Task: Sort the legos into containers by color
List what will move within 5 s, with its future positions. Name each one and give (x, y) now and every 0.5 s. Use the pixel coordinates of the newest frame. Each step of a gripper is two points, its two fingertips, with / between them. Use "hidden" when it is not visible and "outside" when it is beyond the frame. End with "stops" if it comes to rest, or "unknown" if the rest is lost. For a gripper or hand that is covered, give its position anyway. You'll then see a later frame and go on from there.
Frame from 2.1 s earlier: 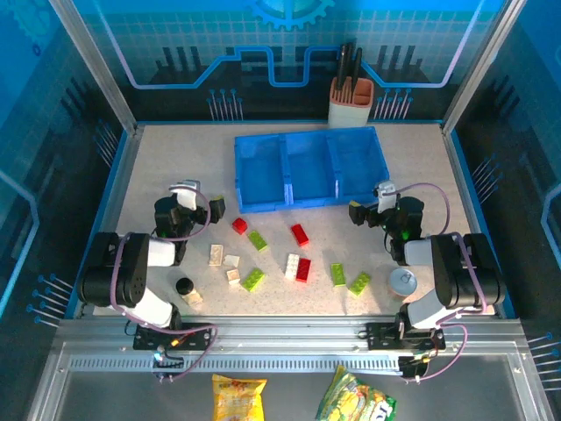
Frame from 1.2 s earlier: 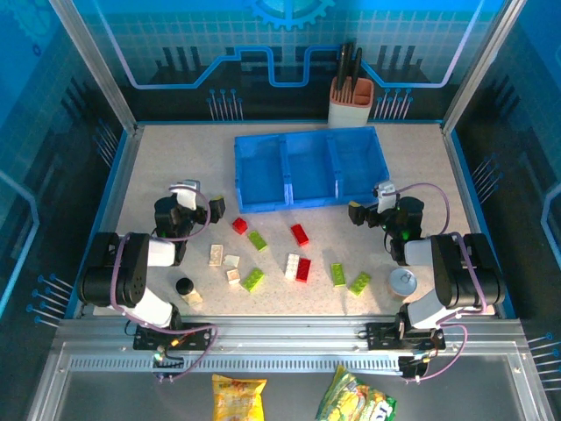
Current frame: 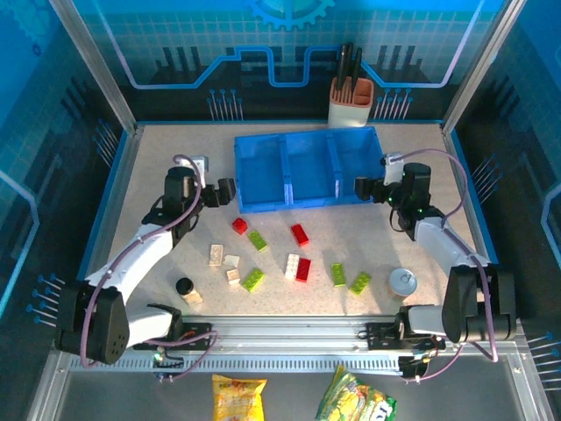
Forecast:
robot's left gripper: (202, 183)/(230, 182) (248, 223)/(266, 224) (261, 225)/(278, 224) (266, 218)/(284, 216) (265, 209)/(283, 208) (264, 204)/(283, 204) (260, 197)/(279, 196) (234, 203)/(253, 200) (231, 203)/(250, 200) stops
robot's right gripper: (359, 180)/(384, 176) (330, 214)/(350, 209) (314, 237)/(335, 230) (321, 249)/(344, 243) (319, 265)/(338, 261) (302, 258)/(320, 253) (294, 243)/(309, 238) (292, 243)/(306, 237) (296, 237)/(309, 230) (296, 241)/(308, 235) (299, 240)/(307, 236)

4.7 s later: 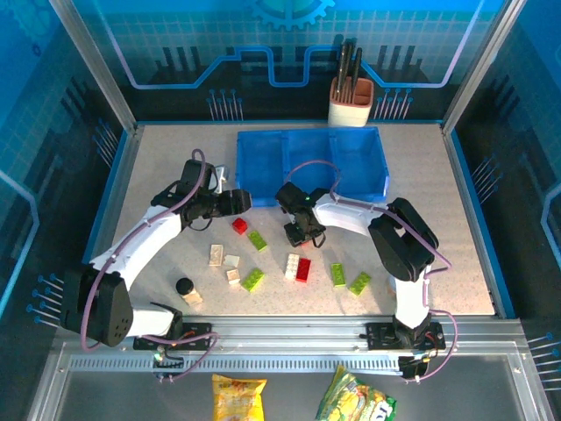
long red lego brick: (301, 235) hidden (344, 209) (351, 193) (357, 176) stops
robot's left gripper: (228, 206)/(248, 202) (226, 206)/(247, 202) (225, 209)/(246, 205) (225, 211)/(246, 207) (224, 213)/(245, 210) (223, 220)/(243, 216) (222, 222)/(243, 218) (222, 222)/(242, 218) (222, 223)/(242, 220) (227, 226)/(246, 226) (234, 228)/(252, 229)
robot's right gripper: (297, 240)/(307, 235) (302, 236)/(310, 232) (326, 220)/(334, 217) (354, 191)/(362, 190) (353, 176)/(361, 175) (351, 178)/(358, 177) (350, 182)/(359, 181) (350, 179)/(361, 178) (355, 173)/(368, 172) (357, 182)/(371, 181) (359, 191)/(373, 189)

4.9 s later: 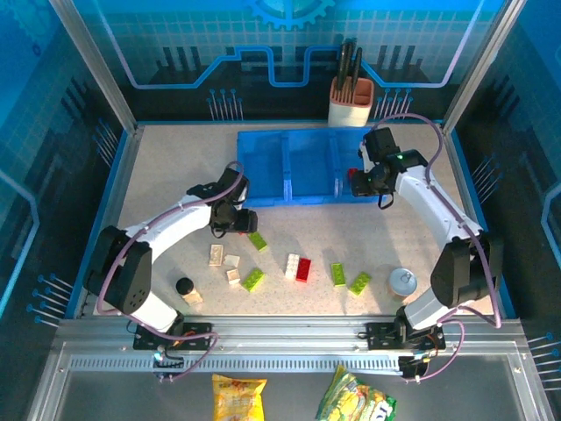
long cream lego brick: (216, 255) (216, 255) (216, 255) (216, 255) (216, 254) (220, 227) (242, 195) (256, 187) (266, 180) stops
robot's left gripper: (233, 226)/(251, 227) (222, 243)/(241, 242) (206, 254)/(224, 250) (209, 255)/(223, 253) (212, 254)/(222, 252) (216, 226)/(226, 224) (238, 192)/(249, 191) (259, 179)/(269, 179) stops
robot's right gripper: (358, 189)/(372, 188) (360, 194)/(375, 192) (361, 193)/(376, 192) (361, 193)/(375, 192) (361, 194)/(375, 193) (363, 198)/(377, 196) (366, 207)/(380, 206) (368, 211)/(383, 209) (371, 214)/(385, 212) (368, 220)/(382, 218) (363, 225)/(377, 222)

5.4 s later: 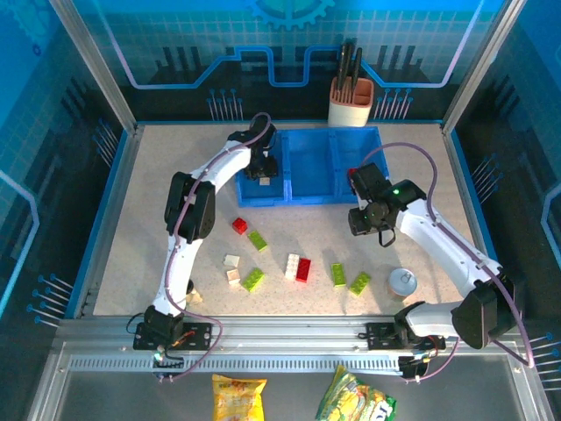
robot's left gripper: (259, 176)/(271, 175) (256, 162)/(269, 161) (242, 173)/(256, 172) (235, 183)/(249, 182) (232, 188)/(247, 187) (232, 188)/(247, 187) (232, 188)/(247, 187) (226, 200)/(242, 198) (218, 218)/(234, 215) (216, 224)/(232, 222) (216, 225)/(232, 222)
robot's right gripper: (357, 226)/(372, 223) (341, 234)/(356, 231) (318, 249)/(332, 247) (319, 266)/(334, 263) (333, 279)/(347, 275) (332, 283)/(345, 280) (333, 283)/(344, 281) (331, 273)/(341, 271) (320, 236)/(331, 234) (314, 203)/(324, 202) (309, 189)/(319, 188)

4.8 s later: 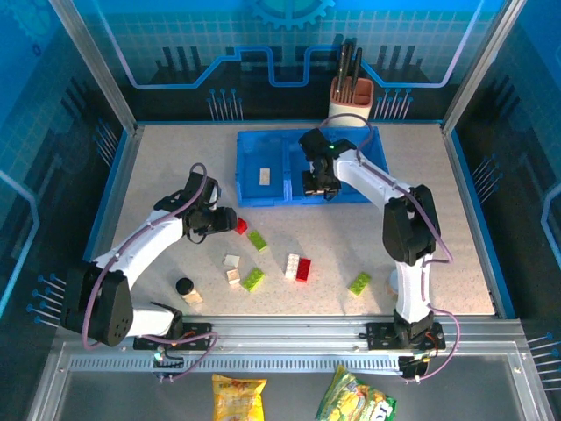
robot's left gripper: (216, 226)/(232, 223) (215, 225)/(231, 221) (214, 226)/(230, 223) (213, 227)/(230, 224) (215, 228)/(231, 225) (223, 228)/(239, 225) (231, 221)/(251, 220) (234, 225)/(251, 225) (235, 227)/(249, 226) (237, 222)/(248, 221) (246, 208)/(256, 208)
robot's right gripper: (310, 193)/(320, 192) (306, 184)/(315, 183) (303, 184)/(312, 183) (302, 186)/(313, 184) (304, 176)/(316, 175) (312, 182)/(324, 180) (325, 190)/(338, 188) (331, 197)/(345, 195) stops

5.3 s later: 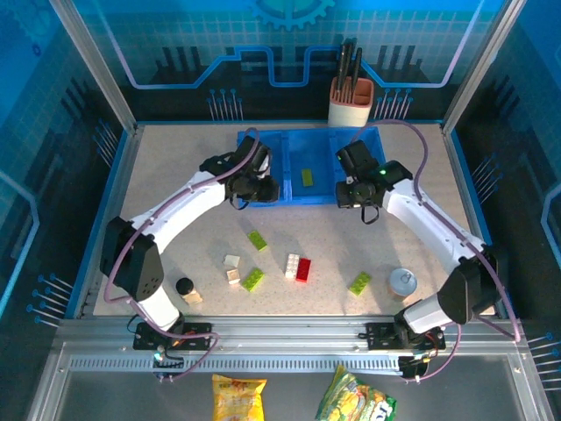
robot's left gripper: (264, 195)/(273, 195) (309, 180)/(319, 181) (343, 175)/(352, 178) (348, 175)/(356, 179) (349, 178)/(360, 185) (349, 178)/(361, 186) (335, 180)/(348, 186) (298, 184)/(312, 188) (269, 186)/(284, 188) (262, 187)/(277, 188) (262, 186)/(277, 187)
robot's right gripper: (344, 198)/(357, 196) (377, 201)/(391, 200) (391, 203)/(406, 204) (394, 204)/(409, 204) (394, 204)/(410, 204) (392, 205)/(407, 205) (382, 218)/(396, 219) (364, 243)/(380, 246) (363, 271)/(377, 276) (356, 278)/(370, 285) (353, 284)/(367, 290)

